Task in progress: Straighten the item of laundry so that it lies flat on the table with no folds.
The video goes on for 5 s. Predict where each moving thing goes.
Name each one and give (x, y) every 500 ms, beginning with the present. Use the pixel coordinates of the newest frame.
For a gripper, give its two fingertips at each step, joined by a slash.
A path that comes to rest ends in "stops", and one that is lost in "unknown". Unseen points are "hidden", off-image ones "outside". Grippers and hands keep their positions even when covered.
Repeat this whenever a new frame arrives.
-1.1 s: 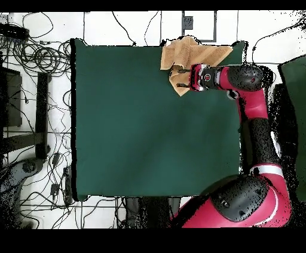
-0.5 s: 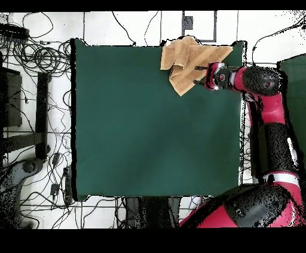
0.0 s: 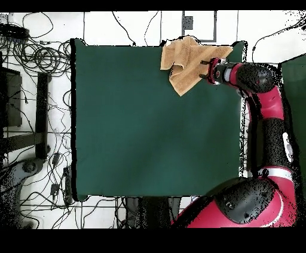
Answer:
orange towel: (189, 61) (189, 61) (189, 61) (189, 61) (188, 61) (188, 61) (188, 61) (188, 61) (190, 60) (191, 59) (194, 57)
gripper: (203, 63)/(202, 73) (201, 59)/(199, 68) (190, 56)/(188, 65) (177, 61)/(175, 71) (163, 71)/(162, 81) (165, 75)/(166, 84) (164, 74)/(167, 82) (165, 74)/(168, 82) (172, 69)/(178, 76) (176, 66)/(182, 72) (183, 64)/(187, 71)

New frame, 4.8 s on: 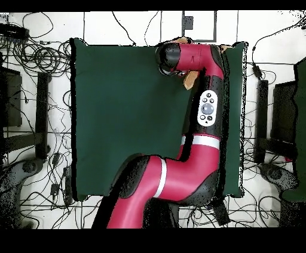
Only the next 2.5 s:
orange towel: (193, 58) (197, 54) (191, 42) hidden hidden hidden
gripper: (179, 64)/(184, 71) (197, 64)/(202, 72) (234, 68)/(237, 77) (237, 67)/(239, 76) (233, 65)/(235, 74) (233, 65)/(235, 74)

